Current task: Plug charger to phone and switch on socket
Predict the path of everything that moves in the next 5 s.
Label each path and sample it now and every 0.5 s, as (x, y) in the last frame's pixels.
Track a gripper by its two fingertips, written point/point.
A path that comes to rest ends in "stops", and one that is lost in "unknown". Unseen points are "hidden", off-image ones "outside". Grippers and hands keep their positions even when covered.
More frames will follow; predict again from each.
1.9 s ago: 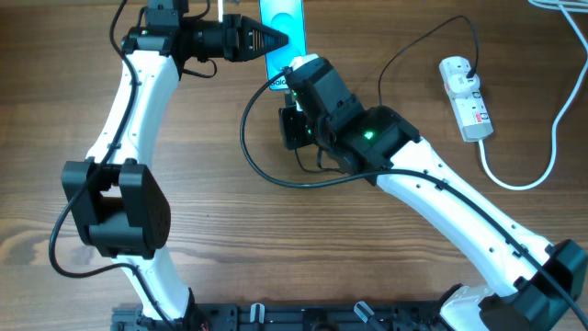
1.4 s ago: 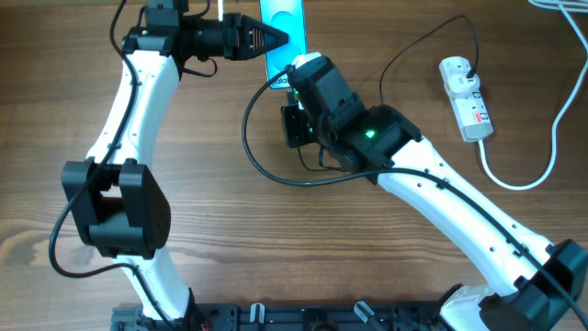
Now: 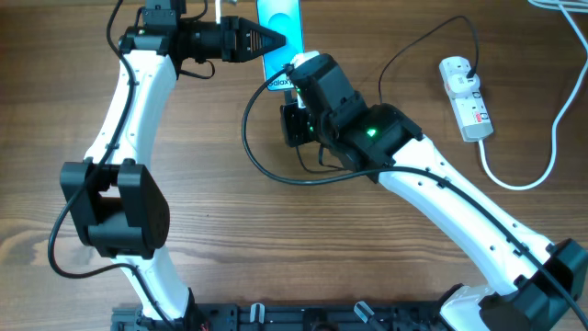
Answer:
blue-screen Galaxy smartphone: (280, 43) (281, 47) (289, 77) (302, 106) (311, 121) (316, 122) stops
black charger cable: (380, 98) (380, 99) (383, 108) (390, 118) (394, 123) stops
robot's left gripper: (284, 42)/(284, 42) (284, 46)/(284, 46) (281, 68)/(282, 68) (314, 114)/(314, 114) (310, 120)/(312, 119) (300, 118)/(312, 115) (260, 102)/(295, 96) (238, 76)/(278, 71) stops
robot's right gripper: (291, 109)/(291, 109) (287, 99)/(299, 96) (316, 90)/(358, 89) (334, 94)/(376, 97) (334, 94)/(376, 97) (333, 95)/(377, 98) (410, 86)/(454, 101) (502, 78)/(543, 105) (506, 85)/(540, 114) (502, 76)/(537, 103) (487, 90)/(521, 114)

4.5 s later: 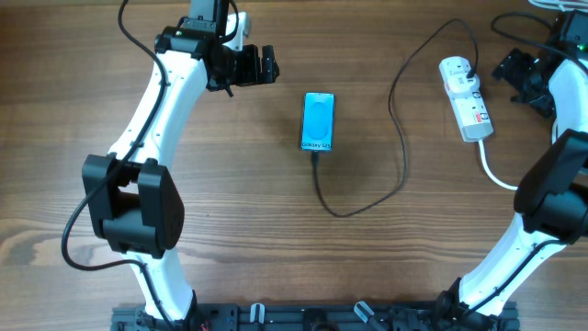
robot's right gripper: (502, 76)/(537, 103) (487, 90)/(521, 114) (484, 92)/(517, 118) (481, 94)/(513, 120) (481, 95)/(511, 122) (483, 95)/(512, 124) (479, 93)/(508, 121) (478, 94)/(507, 122) (475, 95)/(504, 123) (494, 104)/(528, 136) (473, 117)/(526, 144)

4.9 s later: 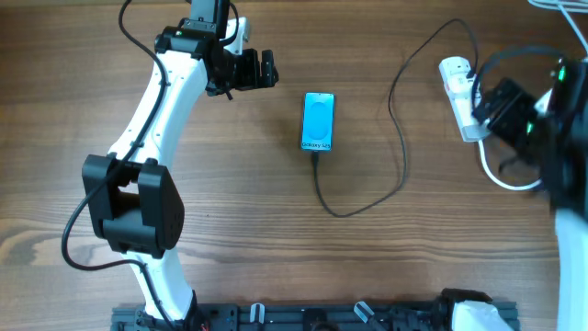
robot's left gripper: (236, 84)/(276, 78) (236, 83)/(276, 78) (236, 83)/(276, 78) (236, 83)/(276, 78) (236, 83)/(276, 78) (236, 83)/(276, 78) (236, 83)/(276, 78) (232, 84)/(273, 79) (238, 100)/(278, 101) (186, 125)/(231, 123) (169, 164)/(217, 164)
robot's right gripper: (483, 100)/(532, 132) (472, 184)/(527, 204) (466, 177)/(522, 193) (440, 173)/(496, 169) (425, 169)/(477, 163) (420, 172)/(471, 165) stops

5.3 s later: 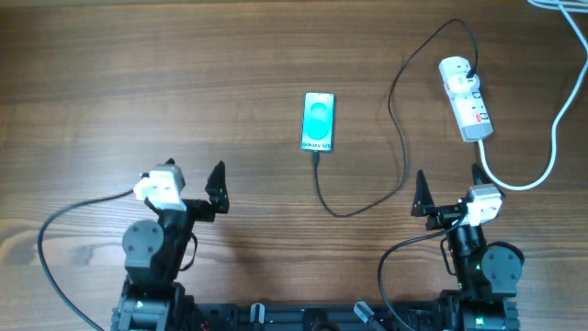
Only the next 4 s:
robot's left gripper: (173, 160)/(219, 162) (164, 173)/(209, 172) (156, 176)/(205, 175) stops

